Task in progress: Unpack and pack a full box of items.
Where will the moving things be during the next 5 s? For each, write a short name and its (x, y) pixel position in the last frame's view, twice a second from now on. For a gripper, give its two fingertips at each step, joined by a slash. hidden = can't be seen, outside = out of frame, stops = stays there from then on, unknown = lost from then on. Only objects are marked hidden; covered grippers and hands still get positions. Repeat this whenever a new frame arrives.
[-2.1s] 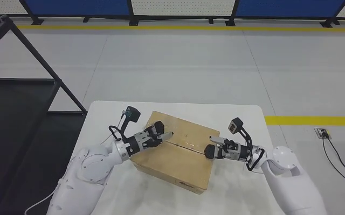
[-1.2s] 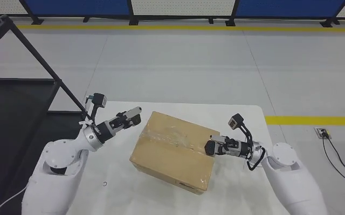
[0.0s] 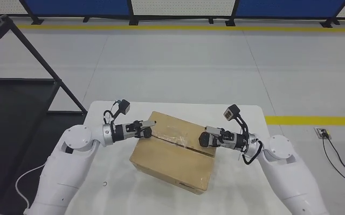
robot's left gripper: (150, 130)/(155, 121) (152, 129)/(155, 119) (153, 129)/(156, 118) (154, 128)/(155, 117) (154, 127)/(156, 116) (155, 127)/(157, 115) (156, 127)/(159, 115) (157, 127)/(160, 115) (157, 128)/(161, 116) (157, 128)/(157, 116) (157, 131)/(158, 118)
robot's right gripper: (207, 128)/(200, 139) (203, 130)/(197, 141) (180, 126)/(184, 133) (180, 112)/(188, 124) (176, 117)/(185, 131) (178, 118)/(181, 136) (179, 119)/(179, 137) (189, 115)/(184, 131) (188, 113)/(188, 127) (185, 119)/(186, 132) (183, 121)/(185, 133)

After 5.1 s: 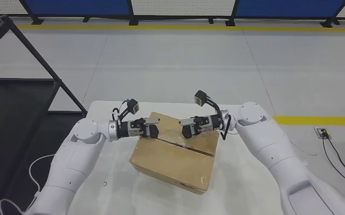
robot's right gripper: (181, 122)/(184, 133) (179, 113)/(182, 124) (179, 109)/(187, 120) (175, 120)/(184, 129) (173, 127)/(181, 138) (182, 126)/(187, 138) (186, 132)/(188, 139) (178, 136)/(183, 141) (180, 135)/(186, 138) (185, 148)/(185, 146) (186, 136)/(186, 136)

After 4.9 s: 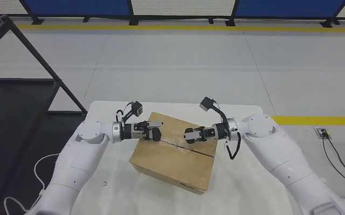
robot's left gripper: (160, 135)/(162, 122) (160, 134)/(161, 121) (159, 134)/(160, 121) (156, 133)/(157, 120) (158, 134)/(159, 121) (157, 133)/(158, 120) (161, 134)/(163, 121) (165, 138)/(171, 126) (170, 141)/(177, 130) (177, 142)/(184, 131) (197, 142)/(208, 134)
robot's right gripper: (186, 136)/(186, 136) (176, 135)/(181, 130) (172, 126)/(181, 121) (169, 134)/(177, 129) (172, 132)/(178, 124) (168, 140)/(177, 131) (173, 144)/(179, 134) (181, 147)/(185, 136) (188, 148)/(190, 136) (199, 145)/(196, 130) (224, 134)/(217, 123)

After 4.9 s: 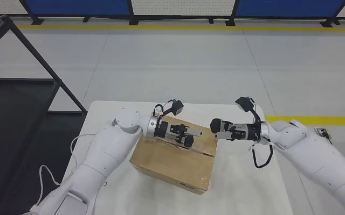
robot's left gripper: (192, 141)/(201, 132) (205, 144)/(217, 136) (203, 130)/(213, 123) (171, 109)/(174, 100) (140, 101)/(135, 91) (134, 94)/(125, 82) (129, 93)/(117, 80) stops
robot's right gripper: (217, 136)/(211, 124) (251, 134)/(241, 124) (249, 138)/(238, 126) (239, 138)/(221, 133) (241, 133)/(219, 134) (177, 142)/(183, 144) (171, 143)/(171, 143) (177, 143)/(177, 143) (193, 147)/(193, 147) (209, 152)/(209, 152) (216, 155)/(216, 155)

